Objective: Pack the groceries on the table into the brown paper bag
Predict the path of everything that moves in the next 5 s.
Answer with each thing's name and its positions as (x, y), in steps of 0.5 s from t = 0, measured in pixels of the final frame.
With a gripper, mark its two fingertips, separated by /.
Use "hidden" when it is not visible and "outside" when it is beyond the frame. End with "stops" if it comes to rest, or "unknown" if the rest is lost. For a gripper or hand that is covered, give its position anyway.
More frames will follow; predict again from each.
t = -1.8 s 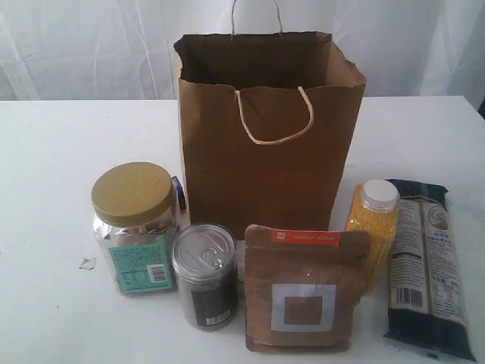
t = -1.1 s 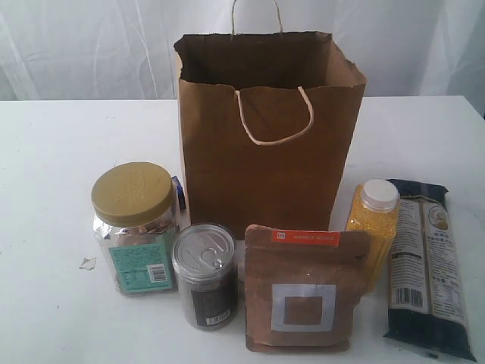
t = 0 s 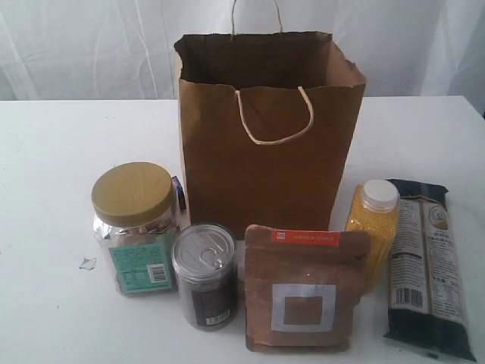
robot's left gripper: outside outside/(13, 111) (43, 130)/(87, 126) (72, 85)/(116, 81) (113, 119)/(163, 143) (68, 119)/(148, 139) (105, 208)/(177, 230) (122, 253)/(192, 254) (131, 257)/(201, 260) (141, 230)/(212, 232) (147, 235)/(216, 250)

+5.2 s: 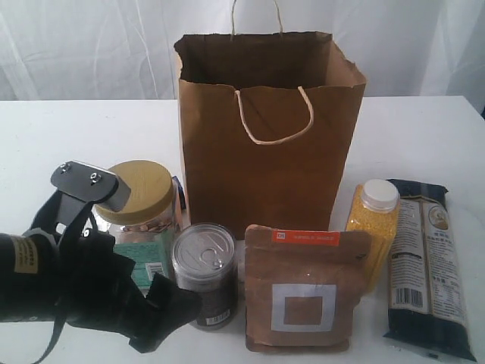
clear nut jar with gold lid: (136, 226) (136, 226) (137, 225) (141, 222) (141, 222) (141, 222) (141, 222) (141, 222) (139, 224) (130, 231) (123, 235)
robot's left gripper: (144, 232)/(214, 249) (101, 218)/(158, 230) (104, 207)/(172, 218) (105, 214)/(173, 225) (53, 148)/(123, 168) (74, 102)/(110, 115) (122, 106)/(156, 118) (145, 122)/(148, 123) (148, 135)/(151, 136) (128, 144)/(131, 145) (83, 141)/(87, 143)

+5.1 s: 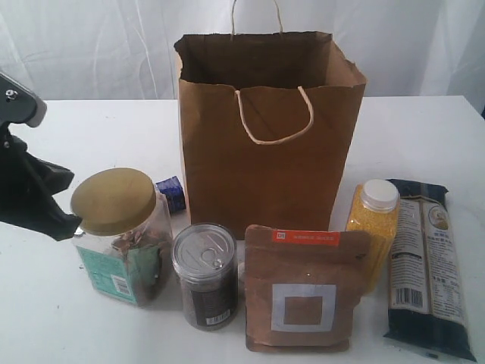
clear nut jar with gold lid: (121, 236) (121, 236) (121, 236) (121, 236) (121, 236) (123, 235) (130, 232) (130, 230) stops
robot's left gripper: (69, 136)/(72, 137) outside (16, 241)/(65, 258) (70, 237)/(123, 259) (83, 228)/(144, 258) (80, 226)/(141, 254) (89, 200)/(152, 227) (94, 195)/(157, 214) (99, 202)/(162, 215) (112, 210)/(174, 220) (113, 212)/(174, 218)

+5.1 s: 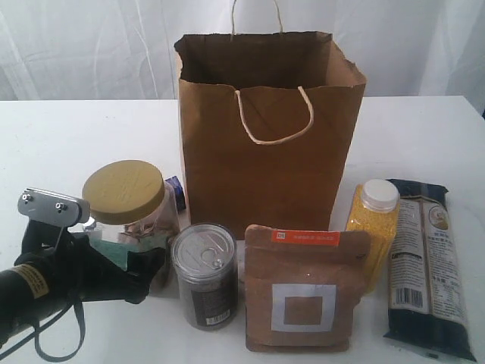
clear nut jar with gold lid: (131, 227) (128, 231) (126, 235) (115, 246) (97, 263) (99, 263) (101, 265) (100, 266) (100, 266) (99, 263) (98, 258)
robot's left gripper: (114, 212)/(175, 218) (111, 213)/(172, 216) (115, 207)/(171, 213) (91, 216)/(148, 228) (85, 246)/(141, 258) (85, 244)/(142, 259) (86, 242)/(145, 259) (86, 240)/(149, 258) (86, 246)/(149, 261) (90, 242)/(152, 256) (88, 231)/(150, 246)

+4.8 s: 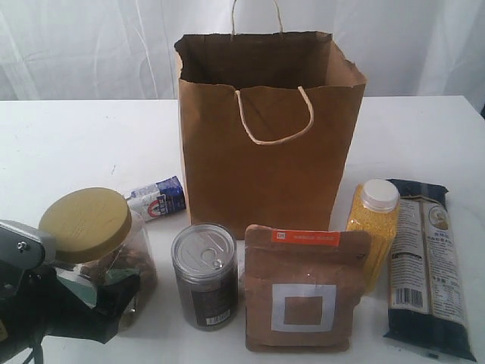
clear nut jar with gold lid: (99, 259) (98, 257) (85, 228) (76, 70) (128, 44) (181, 19) (217, 10) (227, 17) (231, 15) (231, 14) (238, 23)
robot's left gripper: (88, 233)/(151, 247) (88, 227)/(149, 242) (67, 198)/(130, 212) outside/(65, 21) outside outside outside outside outside outside outside/(266, 21)

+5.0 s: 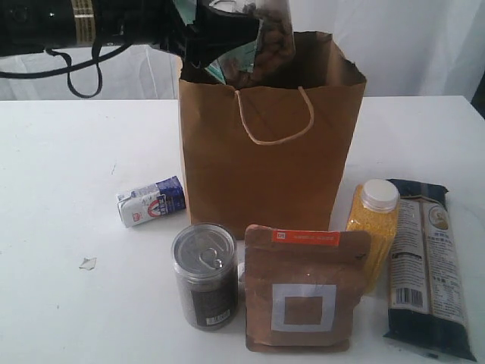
clear nut jar with gold lid: (238, 23) (235, 23) (227, 22) (226, 21) (229, 22) (230, 22) (228, 20) (229, 20) (234, 29) (237, 34) (237, 34)
robot's left gripper: outside/(266, 21) (228, 8)/(253, 41) (216, 10)/(239, 40) (216, 10)/(239, 40) (218, 10)/(242, 40) (218, 11)/(243, 40) (217, 13)/(246, 32) (219, 14)/(248, 32) (224, 18)/(255, 35) stops

